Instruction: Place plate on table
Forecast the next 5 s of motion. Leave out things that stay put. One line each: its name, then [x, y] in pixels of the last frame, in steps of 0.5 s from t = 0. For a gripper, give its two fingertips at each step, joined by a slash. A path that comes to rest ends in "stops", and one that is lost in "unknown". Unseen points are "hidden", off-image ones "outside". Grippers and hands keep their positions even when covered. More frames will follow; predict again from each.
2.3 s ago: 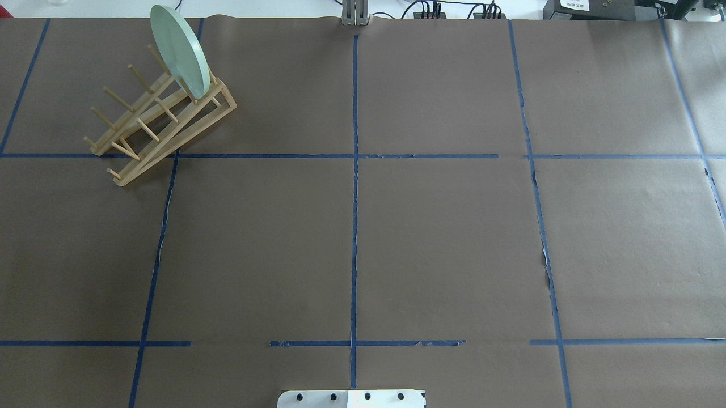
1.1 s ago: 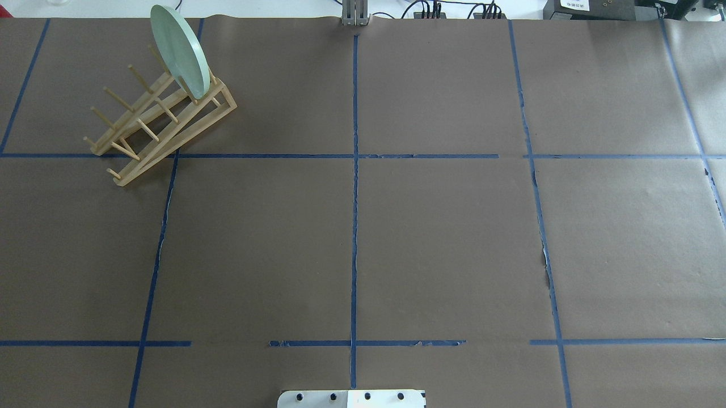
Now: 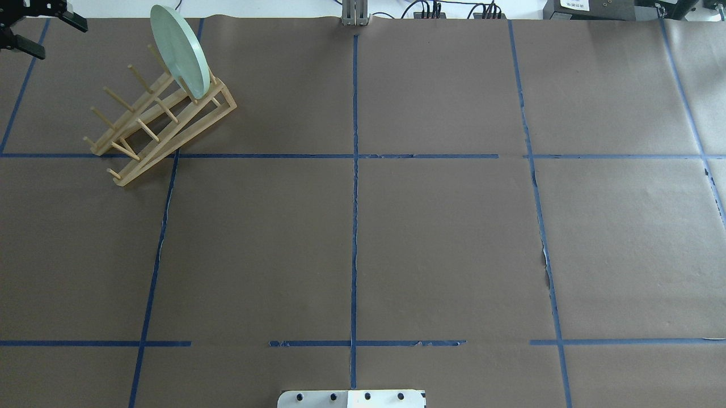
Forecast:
light green plate: [180, 51] [180, 51] [180, 51] [180, 51] [180, 51] [180, 51] [180, 51] [180, 51] [177, 49] [173, 46] [156, 33]
robot's left gripper: [46, 53]/[86, 29] [91, 60]/[120, 25] [136, 52]/[155, 12] [151, 38]/outside [163, 38]/[177, 10] [171, 33]/[179, 16] [174, 28]/[179, 18] [175, 23]/[176, 22] [172, 16]/[173, 15] [163, 6]/[163, 5] outside

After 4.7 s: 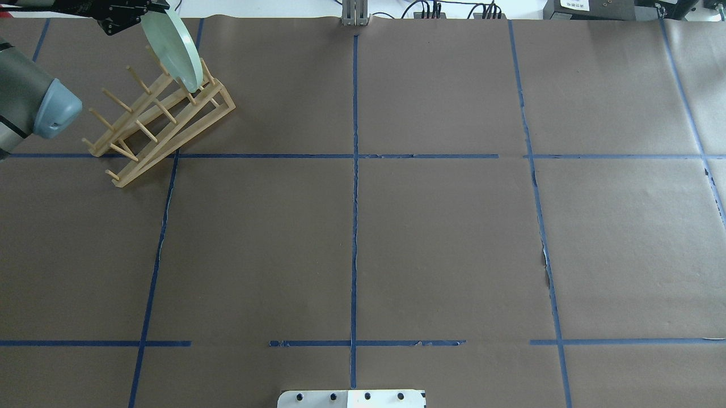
light green plate: [171, 44] [149, 28] [155, 25] [166, 23] [199, 43] [249, 94] [272, 138] [273, 174] [262, 174] [268, 188] [269, 190]
robot's left gripper: [158, 1]/outside outside outside outside outside [269, 53]/[270, 52] [311, 126]/[312, 125] [310, 175]/[311, 175] [298, 185]/[300, 186] [284, 185]/[301, 193] [271, 172]/[314, 192]

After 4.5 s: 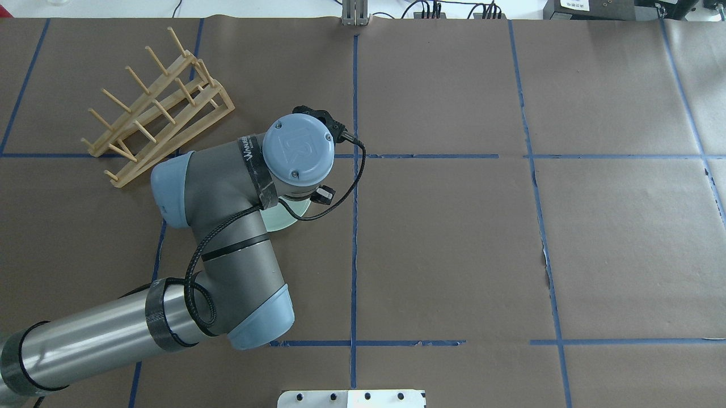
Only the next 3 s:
robot's left gripper: [283, 184]/[302, 193] [271, 171]/[315, 191] [224, 115]/[273, 128] [61, 71]/[111, 79] outside outside outside

